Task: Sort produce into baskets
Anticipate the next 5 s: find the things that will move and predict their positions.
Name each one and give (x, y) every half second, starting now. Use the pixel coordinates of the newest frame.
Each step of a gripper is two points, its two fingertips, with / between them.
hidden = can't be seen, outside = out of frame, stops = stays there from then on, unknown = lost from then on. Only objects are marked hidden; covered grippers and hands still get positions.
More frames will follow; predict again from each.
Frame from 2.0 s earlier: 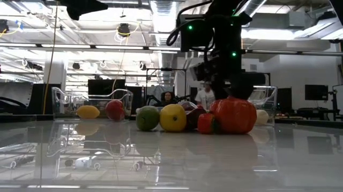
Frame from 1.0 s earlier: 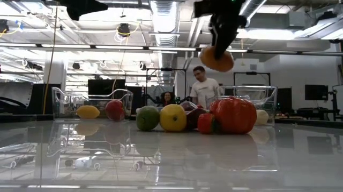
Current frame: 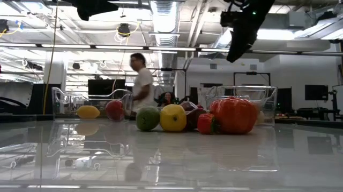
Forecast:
green lime: (147, 118) (147, 118) (147, 118) (147, 118) (146, 118) (146, 118) (146, 118) (146, 118) (144, 118) (144, 118) (141, 104)
robot's left gripper: (119, 9)/(120, 0) (121, 46)/(111, 33) (133, 68)/(133, 59) (152, 93)/(157, 90) (149, 116)/(155, 117) (154, 115)/(160, 115) (160, 96)/(164, 94) (147, 60)/(149, 56) (150, 95)/(155, 94) (153, 121)/(160, 126) (158, 119)/(162, 121)
robot's right gripper: (224, 60)/(228, 62) (212, 38)/(214, 44) (227, 53)/(225, 62) (226, 54)/(223, 61) (227, 56)/(223, 62) (224, 59)/(221, 63) (225, 61)/(223, 65) (225, 62)/(224, 67) (229, 61)/(226, 68) (228, 63)/(226, 70) (228, 63)/(226, 70)

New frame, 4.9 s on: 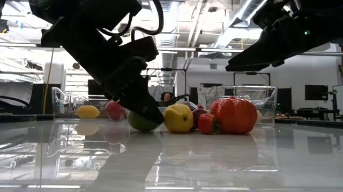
green lime: (144, 119) (131, 43) (109, 55) (106, 74) (102, 94) (98, 113) stops
yellow lemon: (178, 118) (178, 118) (178, 118) (178, 119) (179, 119) (180, 119) (174, 119) (146, 81) (116, 77) (93, 86) (81, 99)
red apple: (115, 110) (115, 110) (115, 110) (112, 110) (109, 110) stops
robot's left gripper: (158, 120)/(162, 122) (138, 45)/(143, 47) (112, 62)/(118, 65) (131, 67)/(138, 65) (179, 90)/(180, 88) (188, 117)/(187, 121) (184, 116)/(183, 119) (158, 80)/(157, 85) (113, 58)/(118, 64) (98, 77)/(106, 84) (144, 66)/(151, 63)

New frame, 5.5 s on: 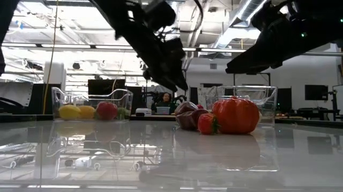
dark purple round fruit: (187, 113) (189, 113) (191, 113) (192, 113) (192, 113) (191, 113) (188, 109) (169, 89) (123, 68) (101, 94) (89, 110)
robot's left gripper: (177, 90)/(186, 89) (186, 108)/(198, 109) (189, 109)/(200, 110) (190, 106)/(197, 107) (191, 96)/(200, 96) (191, 102)/(203, 103) (193, 114)/(205, 115) (174, 82)/(181, 83) (116, 66)/(126, 71) (115, 67)/(128, 67) (164, 87)/(175, 87)

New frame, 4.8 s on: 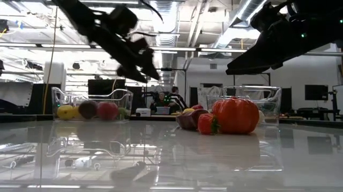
large red ribbed tomato: (235, 116) (235, 116) (235, 116) (235, 116) (235, 116) (235, 116) (236, 115) (236, 115) (243, 114) (255, 114) (264, 113)
robot's left gripper: (147, 82)/(159, 79) (188, 98)/(200, 95) (184, 110)/(196, 111) (190, 104)/(199, 105) (194, 92)/(203, 92) (193, 90)/(200, 94) (166, 72)/(171, 72) (144, 43)/(148, 39) (141, 46)/(143, 42) (137, 53)/(140, 49) (135, 55)/(138, 51)
robot's right gripper: (227, 67)/(226, 73) (231, 71)/(228, 76) (230, 67)/(227, 73) (230, 67)/(227, 73) (230, 65)/(227, 71) (235, 66)/(230, 72) (228, 85)/(218, 86) (234, 124)/(221, 115) (227, 93)/(218, 88) (234, 73)/(225, 72) (268, 98)/(255, 90)

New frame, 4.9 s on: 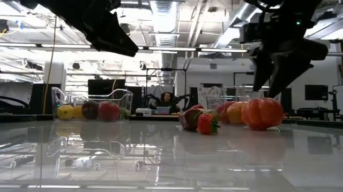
large red ribbed tomato: (262, 114) (273, 110) (284, 112) (294, 114) (298, 116) (305, 115) (317, 114) (325, 113) (300, 74) (265, 49) (241, 78)
robot's left gripper: (135, 55)/(138, 51) (133, 58)/(136, 54) (132, 59)/(135, 55) (132, 60)/(134, 56) (134, 57)/(136, 55) (136, 55)/(138, 53) (142, 50)/(143, 48) (143, 50)/(144, 48) (144, 48)/(145, 46) (153, 12)/(155, 9) outside
robot's right gripper: (269, 98)/(255, 91) (272, 127)/(258, 107) (272, 124)/(262, 109) (279, 92)/(267, 80) (281, 98)/(277, 82) (281, 118)/(287, 95) (293, 126)/(304, 104) (303, 126)/(310, 108) (279, 81)/(286, 68) (245, 48)/(254, 40) (225, 57)/(233, 53)

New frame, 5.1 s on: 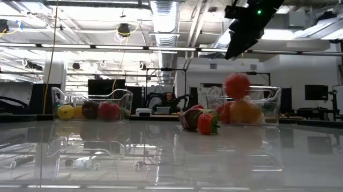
orange-brown potato: (245, 113) (259, 114) (259, 114) (259, 114) (259, 114) (259, 114) (260, 114) (260, 114) hidden hidden (260, 114)
large red ribbed tomato: (236, 86) (233, 110) stops
small red pepper with green stem: (208, 124) (208, 124) (223, 124) (238, 124) (250, 125) (250, 125) (250, 125) (250, 125) (250, 125) (239, 117) (225, 105)
purple sweet potato: (193, 119) (193, 119) (194, 108) (195, 97) (203, 74) (223, 96) (224, 108) stops
robot's left gripper: outside outside outside outside outside outside outside outside outside outside (145, 60)/(141, 64)
robot's right gripper: (224, 58)/(233, 55) (194, 52)/(203, 59) (181, 113)/(195, 110) (186, 128)/(195, 123) (203, 78)/(208, 76) (231, 62)/(238, 57) (211, 81)/(214, 77) (241, 96)/(230, 96) (250, 128)/(242, 121) (246, 129)/(243, 125) (200, 91)/(201, 91)

